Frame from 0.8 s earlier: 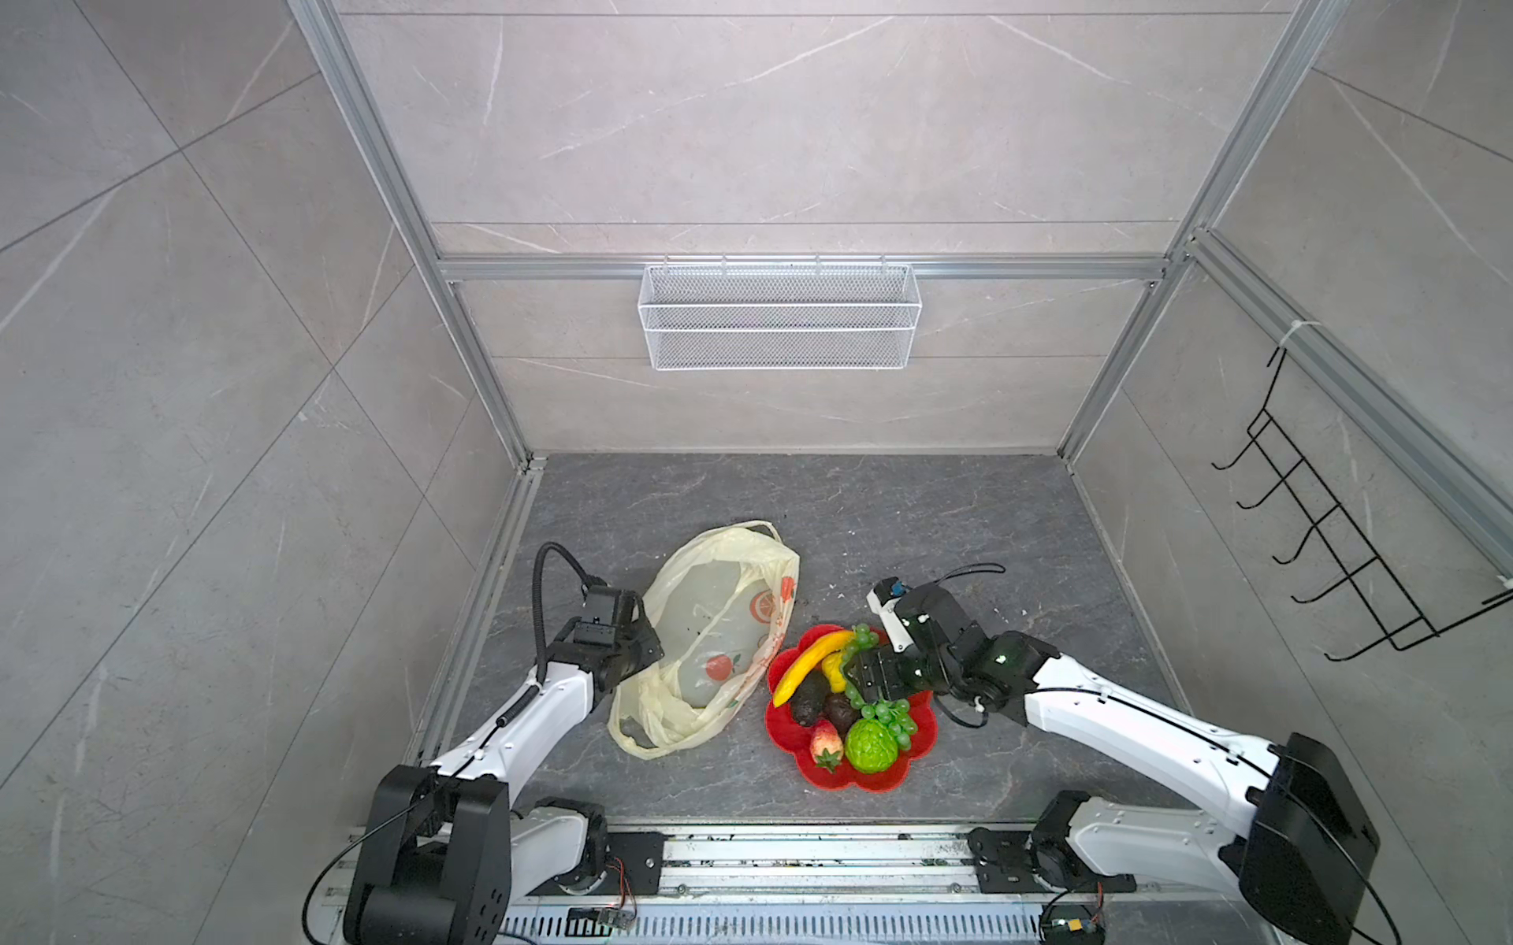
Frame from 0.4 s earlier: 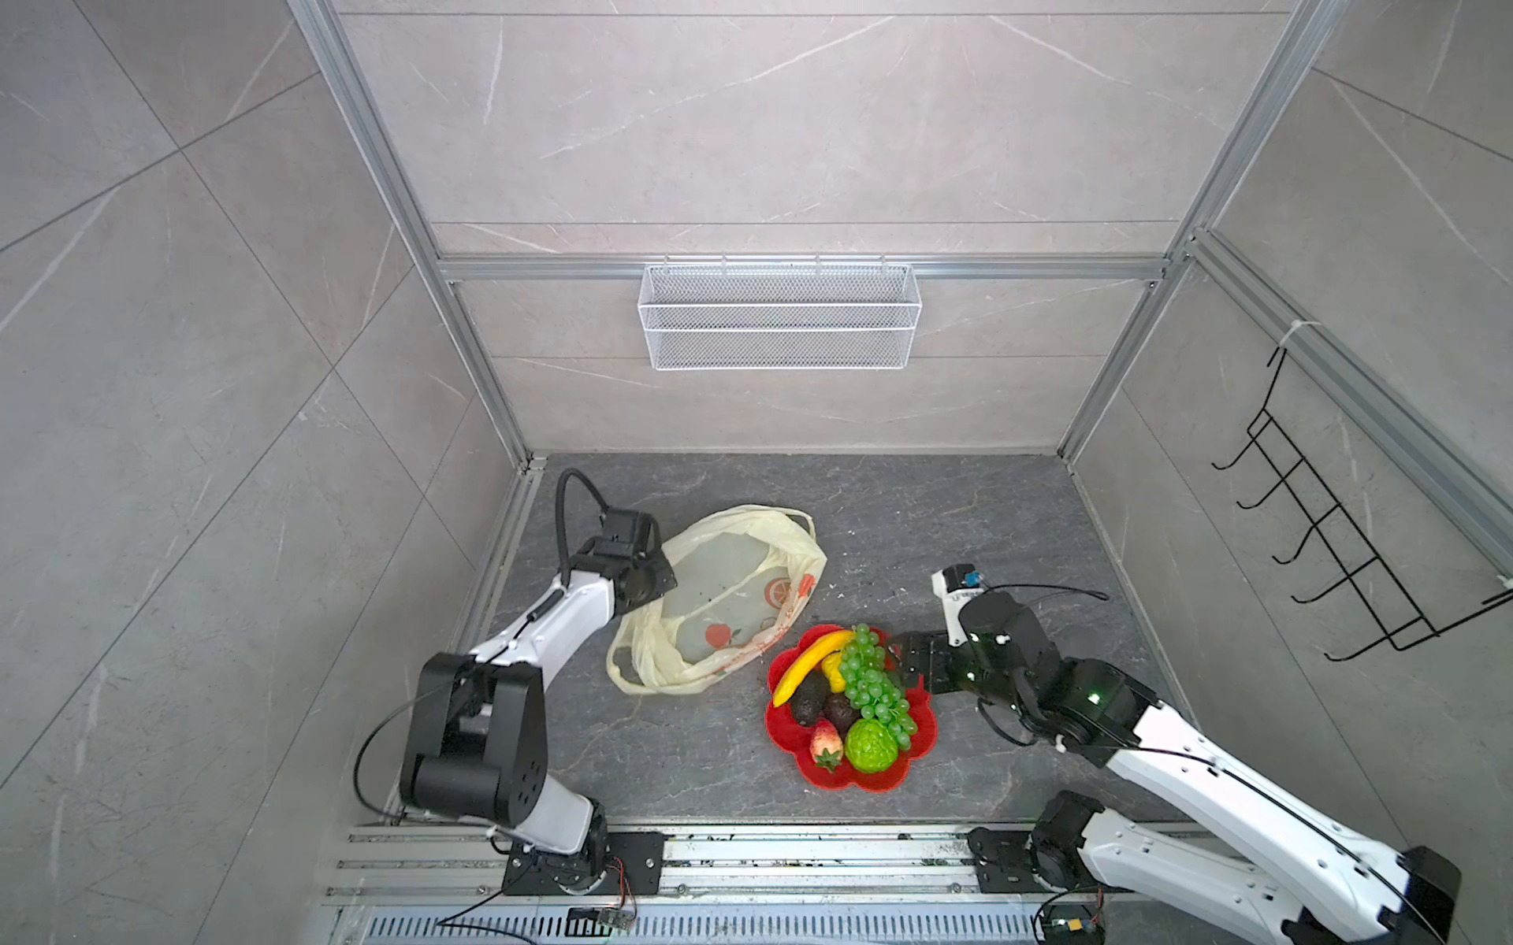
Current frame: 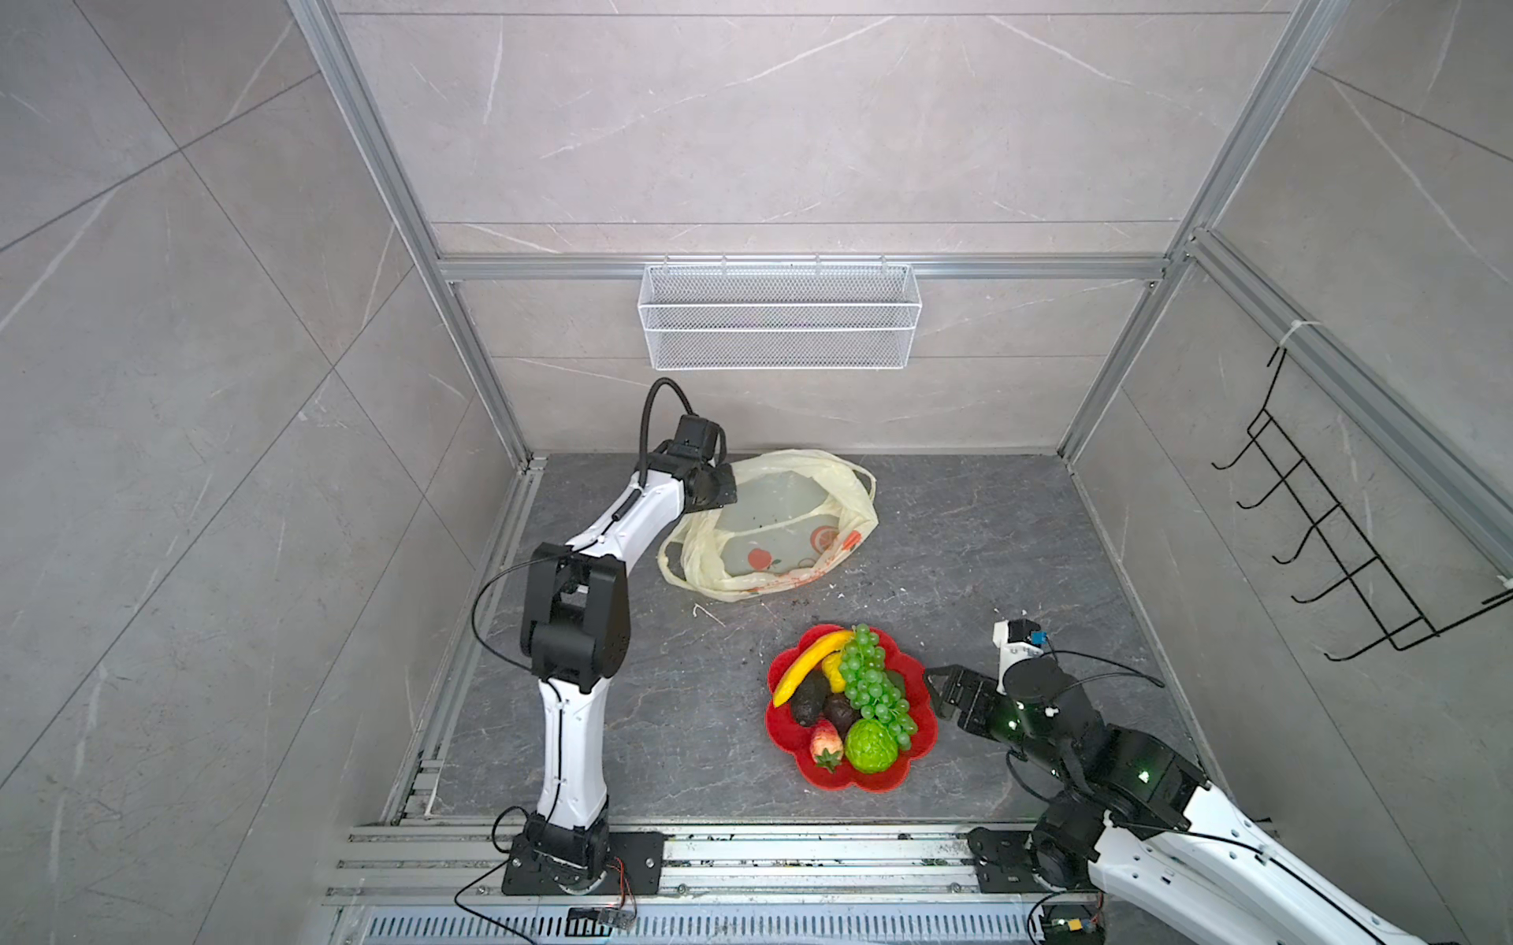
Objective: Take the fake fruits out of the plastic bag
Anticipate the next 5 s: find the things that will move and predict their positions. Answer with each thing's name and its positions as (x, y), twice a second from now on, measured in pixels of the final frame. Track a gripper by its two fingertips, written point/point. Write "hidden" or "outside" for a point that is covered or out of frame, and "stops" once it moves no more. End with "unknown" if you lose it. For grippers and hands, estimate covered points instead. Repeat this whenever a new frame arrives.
pale yellow plastic bag: (773, 522) (800, 508) stops
red bowl of fake fruits: (851, 706) (851, 706) (848, 705) (827, 699) (786, 687) (774, 683) stops
left gripper: (735, 498)/(733, 487) (758, 509)/(758, 483) (736, 572)/(731, 538) (701, 631)/(691, 595) (679, 656)/(668, 618) (674, 661)/(662, 625) (643, 645)/(625, 620) (640, 629)/(628, 609) (637, 624)/(627, 600) stops
right gripper: (931, 704)/(929, 673) (917, 704)/(922, 682) (901, 699)/(908, 680) (869, 690)/(876, 671) (820, 679)/(827, 661) (821, 670)/(828, 649) (905, 654)/(912, 610) (944, 638)/(957, 598) (950, 627)/(960, 589) (950, 620)/(957, 580) (957, 617)/(965, 579)

